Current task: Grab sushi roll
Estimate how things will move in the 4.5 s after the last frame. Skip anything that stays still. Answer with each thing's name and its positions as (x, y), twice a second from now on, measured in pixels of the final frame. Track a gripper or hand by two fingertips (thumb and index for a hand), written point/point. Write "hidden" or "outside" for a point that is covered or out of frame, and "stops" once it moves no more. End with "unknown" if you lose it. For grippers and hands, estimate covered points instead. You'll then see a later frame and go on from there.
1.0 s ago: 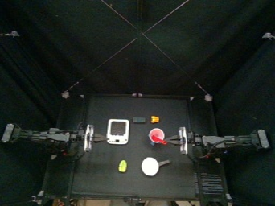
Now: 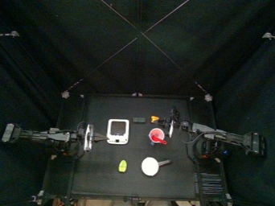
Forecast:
human hand: outside outside outside outside (169, 204)/(168, 201) (166, 204)/(164, 200) (164, 204)/(162, 197) stops
robot's right gripper: (156, 123)/(156, 123) (150, 115)/(150, 115) (141, 115)/(141, 115) (138, 121)/(141, 114) (140, 120)/(143, 112) (140, 123)/(142, 114) (137, 122)/(138, 114) (138, 123)/(139, 114) stops

